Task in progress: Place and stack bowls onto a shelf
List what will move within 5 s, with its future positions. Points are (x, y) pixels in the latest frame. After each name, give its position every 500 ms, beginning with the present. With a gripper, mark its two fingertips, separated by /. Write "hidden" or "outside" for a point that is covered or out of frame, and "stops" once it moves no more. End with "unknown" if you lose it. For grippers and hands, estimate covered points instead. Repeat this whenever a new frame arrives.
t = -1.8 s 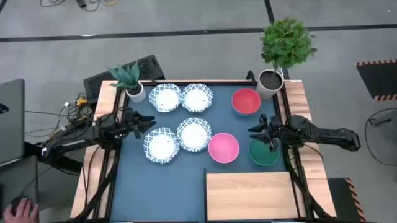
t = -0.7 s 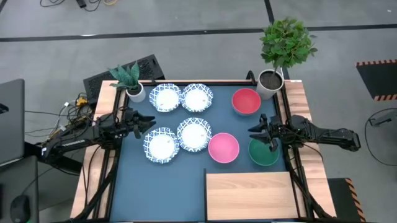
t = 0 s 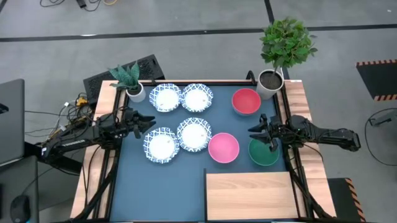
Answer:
robot's left gripper: (155, 119)/(156, 123) (155, 119)/(156, 123) (155, 118)/(156, 122) (155, 118)/(155, 121) (151, 110)/(152, 110) (148, 105)/(146, 104) (138, 93)/(133, 94) (161, 96)/(163, 98) (162, 97)/(165, 100) (160, 100)/(164, 103) (157, 99)/(163, 102)
robot's right gripper: (250, 136)/(248, 130) (250, 136)/(248, 130) (250, 136)/(248, 130) (250, 136)/(248, 130) (251, 134)/(249, 130) (250, 127)/(249, 125) (262, 106)/(261, 103) (245, 103)/(248, 97) (219, 108)/(221, 99) (210, 114)/(209, 105) (208, 113)/(206, 105)

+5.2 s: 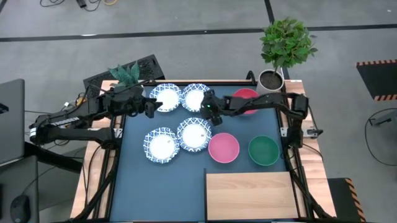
blue patterned white bowl: (197, 98) (200, 93) (203, 88) (213, 107) (228, 143) (238, 175) (234, 183) (230, 192) (228, 196) (230, 197) (230, 200)
robot's right gripper: (206, 111)/(204, 103) (207, 111)/(206, 106) (210, 104)/(210, 104) (224, 107)/(224, 106) (243, 158)/(243, 157) (250, 190)/(250, 190) (245, 199)/(244, 198) (246, 203)/(245, 202) (246, 205)/(245, 203) (247, 208)/(246, 207) (249, 211)/(246, 206)

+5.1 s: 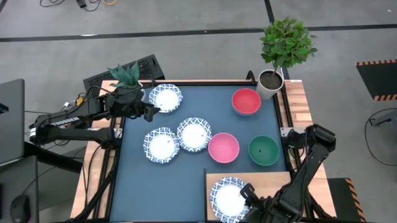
robot's left gripper: (154, 106)/(160, 109) (154, 106)/(160, 109) (154, 106)/(160, 109) (155, 108)/(160, 110) (159, 110)/(163, 114) (164, 96)/(165, 100) (161, 76)/(163, 78) (172, 71)/(172, 72) (170, 73)/(168, 76) stops
robot's right gripper: (250, 211)/(245, 205) (252, 207)/(247, 196) (245, 182)/(247, 172) (246, 158)/(249, 150) (239, 130)/(242, 121) (242, 114)/(243, 105) (257, 91)/(258, 82) (259, 89)/(258, 80) (256, 89)/(252, 81) (266, 100)/(258, 92) (280, 113)/(271, 102)

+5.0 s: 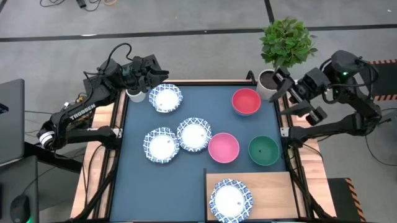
robot's left gripper: (169, 72)/(167, 75) (169, 72)/(168, 76) (169, 73)/(168, 76) (169, 74)/(169, 78) (169, 75)/(169, 79) (166, 81)/(169, 84) (167, 85)/(171, 88) (164, 92)/(169, 95) (159, 102)/(163, 108) (158, 100)/(161, 109) (160, 104)/(163, 113)
robot's right gripper: (280, 113)/(271, 102) (289, 121)/(278, 109) (291, 120)/(281, 107) (304, 124)/(293, 111) (269, 106)/(263, 95) (249, 108)/(250, 101) (248, 110)/(250, 103) (239, 108)/(242, 101) (237, 110)/(239, 103) stops

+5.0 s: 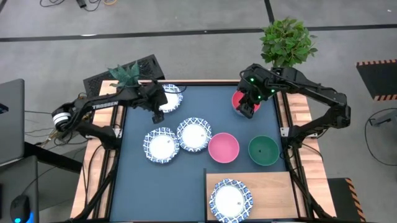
blue patterned white bowl: (166, 98) (166, 98) (166, 98) (166, 98) (166, 97) (170, 94) (176, 90) (183, 85) (192, 81) (202, 86) (212, 99)
robot's left gripper: (160, 104)/(163, 113) (161, 106)/(164, 115) (163, 104)/(165, 113) (162, 106)/(164, 114) (162, 110)/(163, 112) (168, 105)/(168, 105) (173, 98)/(173, 98) (180, 95)/(180, 95) (186, 90)/(186, 90) (193, 96)/(193, 96) (199, 113)/(199, 113)
robot's right gripper: (236, 109)/(238, 103) (236, 109)/(238, 103) (236, 109)/(238, 103) (236, 109)/(238, 103) (235, 109)/(238, 103) (235, 109)/(238, 103) (235, 109)/(238, 103) (237, 109)/(239, 102) (243, 111)/(243, 104) (261, 108)/(257, 101) (274, 120)/(267, 113)

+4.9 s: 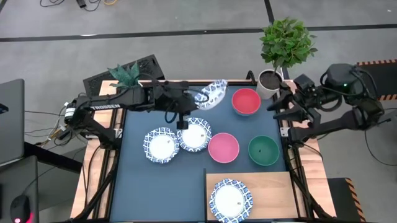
blue patterned white bowl: (210, 95) (221, 115) (226, 129) (226, 140) (227, 151) (228, 150) (228, 149) (233, 151) (241, 156) (244, 167) (241, 180)
robot's left gripper: (199, 108)/(199, 108) (207, 132)/(207, 132) (207, 154)/(207, 154) (206, 159)/(206, 159) (205, 159)/(205, 159) (206, 158)/(206, 158) (205, 157)/(205, 157) (205, 144)/(204, 149) (205, 134)/(204, 146) stops
robot's right gripper: (273, 118)/(266, 110) (282, 125)/(274, 117) (303, 118)/(295, 108) (272, 132)/(265, 122) (256, 146)/(245, 132) (254, 155)/(241, 143) (241, 153)/(239, 150) (241, 153)/(241, 152) (252, 165)/(251, 165) (255, 183)/(255, 183) (247, 196)/(246, 195)

